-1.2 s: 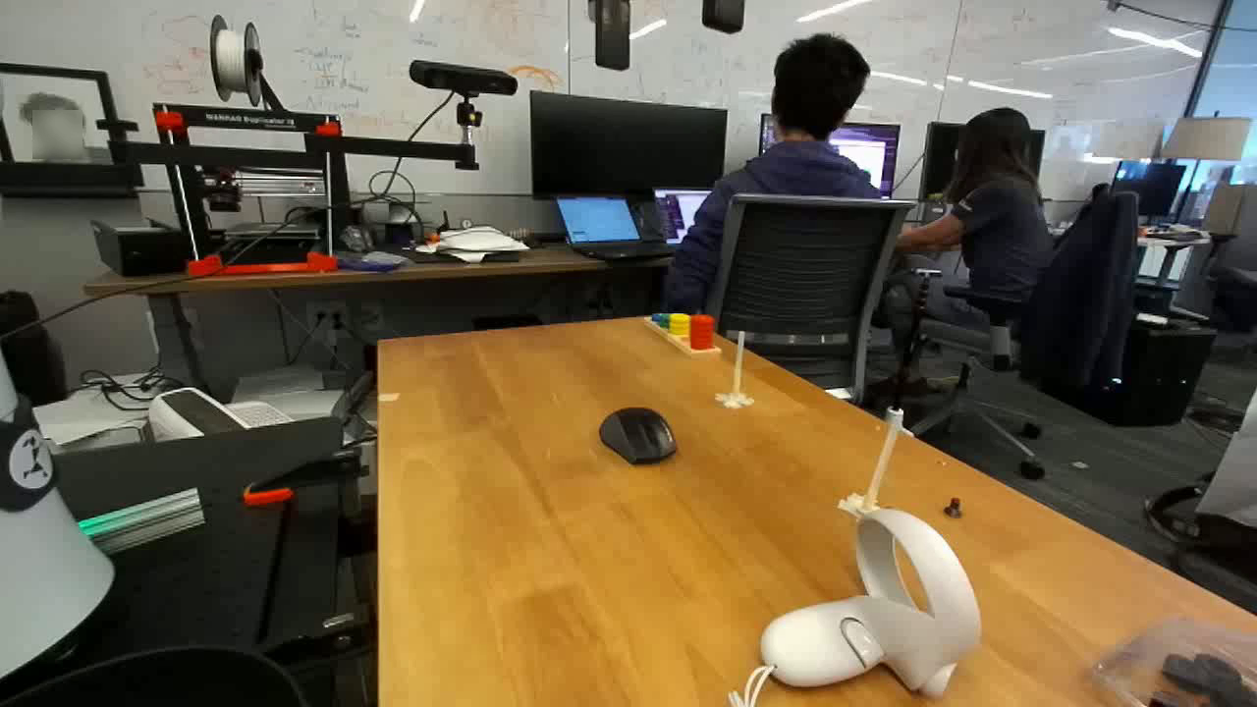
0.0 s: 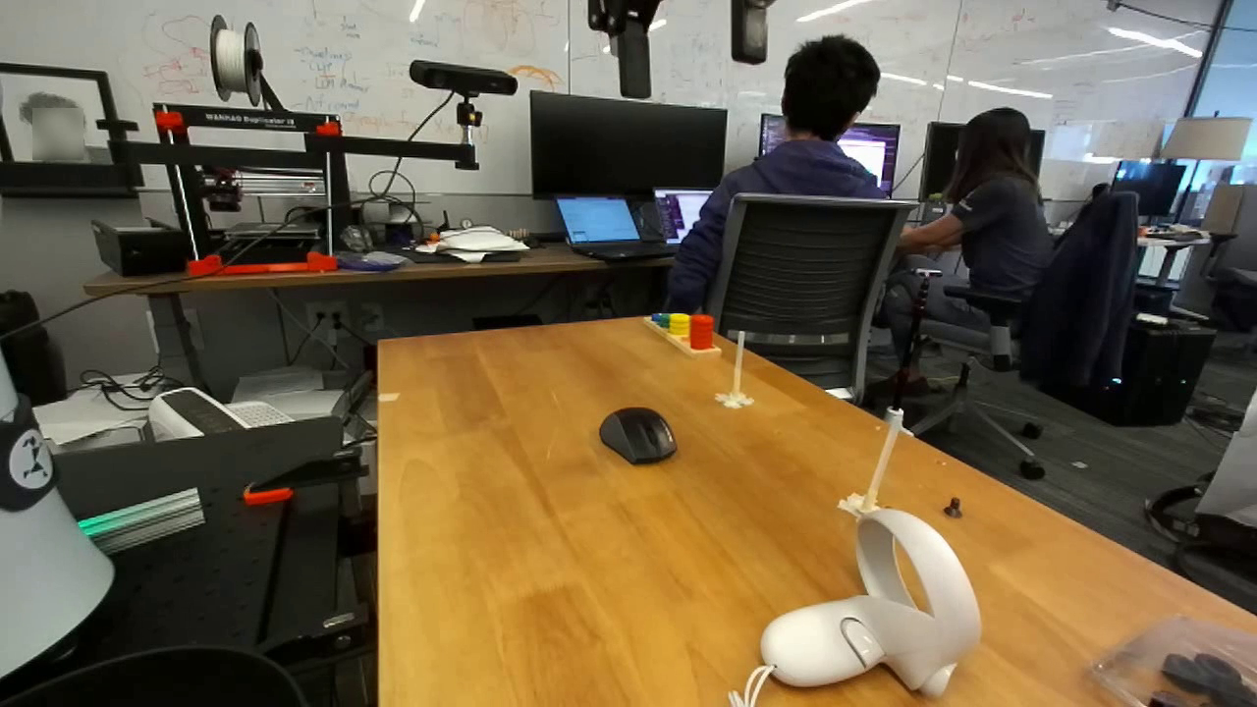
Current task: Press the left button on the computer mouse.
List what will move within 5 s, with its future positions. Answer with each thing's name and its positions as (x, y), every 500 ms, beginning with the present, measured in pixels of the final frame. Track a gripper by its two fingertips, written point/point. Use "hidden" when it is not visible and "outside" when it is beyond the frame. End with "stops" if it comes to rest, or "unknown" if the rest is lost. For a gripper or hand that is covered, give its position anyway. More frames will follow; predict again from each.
gripper: (751, 63)/(643, 99) (759, 196)/(669, 208) (731, 307)/(682, 307) (677, 378)/(674, 377) (671, 421)/(671, 421) (682, 441)/(681, 440) (681, 442)/(681, 442) (699, 411)/(698, 411) (713, 347)/(712, 347) (681, 285)/(680, 284) (683, 258)/(654, 253)

